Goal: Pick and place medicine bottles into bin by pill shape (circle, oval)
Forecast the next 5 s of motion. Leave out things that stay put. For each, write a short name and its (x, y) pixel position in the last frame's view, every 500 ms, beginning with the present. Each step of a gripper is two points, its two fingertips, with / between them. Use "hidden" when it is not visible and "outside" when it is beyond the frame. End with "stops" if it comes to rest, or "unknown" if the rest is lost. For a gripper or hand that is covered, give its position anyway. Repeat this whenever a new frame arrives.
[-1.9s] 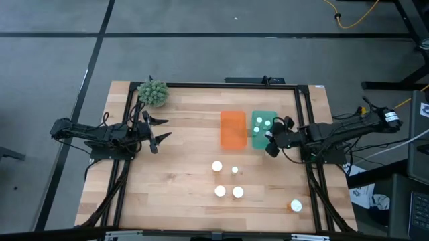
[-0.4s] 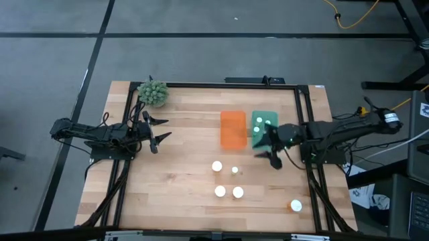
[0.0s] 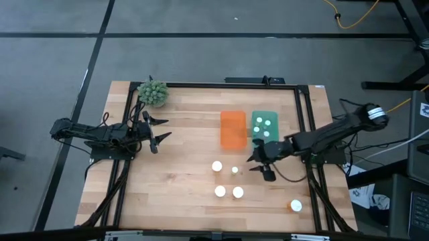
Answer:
small green bottle with white cap: (235, 171) (235, 171) (235, 171) (235, 170) (243, 160) (256, 145) (263, 137) (262, 137) (262, 138) stops
robot's right gripper: (249, 170)/(247, 162) (243, 174)/(241, 164) (233, 176)/(230, 165) (233, 175)/(231, 166) (243, 160)/(242, 156) (263, 136)/(264, 132) (260, 140)/(262, 136) (260, 138)/(261, 134) (258, 138)/(260, 135) (257, 138)/(259, 135) (257, 141)/(259, 138)

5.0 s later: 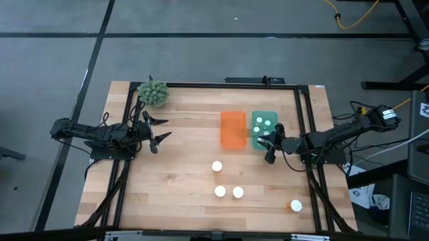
robot's right gripper: (257, 141)/(259, 138) (257, 143)/(259, 137) (255, 142)/(258, 136) (253, 144)/(255, 137) (257, 166)/(256, 159) (279, 180)/(280, 176) (293, 179)/(295, 173) (298, 201)/(300, 196) (309, 217)/(313, 212) (306, 217)/(310, 212) (302, 213)/(306, 208)

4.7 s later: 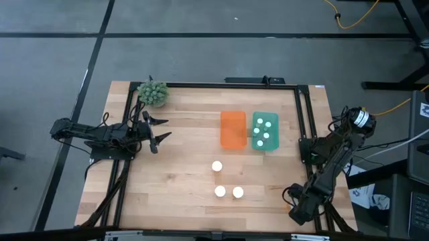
orange bottle with white cap: (294, 206) (290, 203) (286, 200) (279, 189) (265, 175) (254, 163) (249, 161) (246, 159) stops
robot's right gripper: (304, 214)/(308, 209) (296, 217)/(299, 211) (291, 211)/(293, 205) (282, 198)/(285, 192) (267, 181)/(269, 174) (254, 167)/(256, 161) (250, 165)/(252, 158) (250, 166)/(251, 159) (248, 166)/(252, 155) (252, 167)/(255, 156) (249, 142)/(252, 132)

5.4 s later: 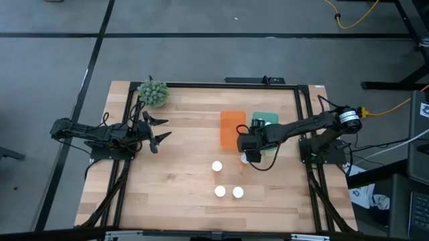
robot's right gripper: (249, 145)/(251, 135) (247, 146)/(248, 136) (248, 144)/(250, 134) (249, 148)/(250, 138) (248, 145)/(249, 135) (246, 145)/(247, 135) (251, 147)/(252, 137) (264, 170)/(263, 159) (261, 173)/(260, 162) (258, 170)/(258, 159) (255, 171)/(257, 158)

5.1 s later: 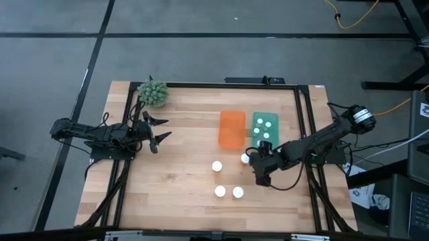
orange bottle with white cap: (245, 159) (245, 159) (245, 159) (240, 156) (235, 143) (231, 121) (230, 122) stops
robot's right gripper: (253, 172)/(255, 158) (247, 167)/(249, 154) (242, 165)/(245, 153) (243, 169)/(244, 160) (230, 140)/(231, 130) (227, 124)/(230, 117) (225, 125)/(229, 116) (232, 131)/(235, 120) (254, 180)/(251, 167) (258, 193)/(253, 180) (244, 194)/(238, 183)

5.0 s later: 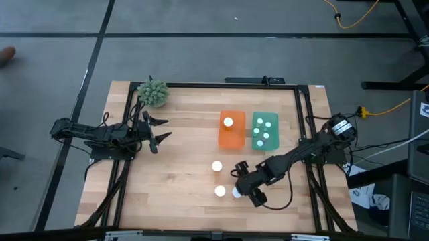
orange bottle with white cap: (237, 193) (237, 193) (237, 193) (237, 190) (235, 170) (229, 138) hidden hidden (225, 134) stops
robot's right gripper: (244, 194)/(238, 183) (241, 197)/(234, 186) (239, 199)/(231, 188) (238, 197)/(232, 188) (236, 179)/(232, 169) (228, 141)/(229, 131) (224, 138)/(225, 130) (224, 139)/(226, 128) (225, 156)/(225, 144) (229, 176)/(227, 164) (220, 173)/(218, 161)

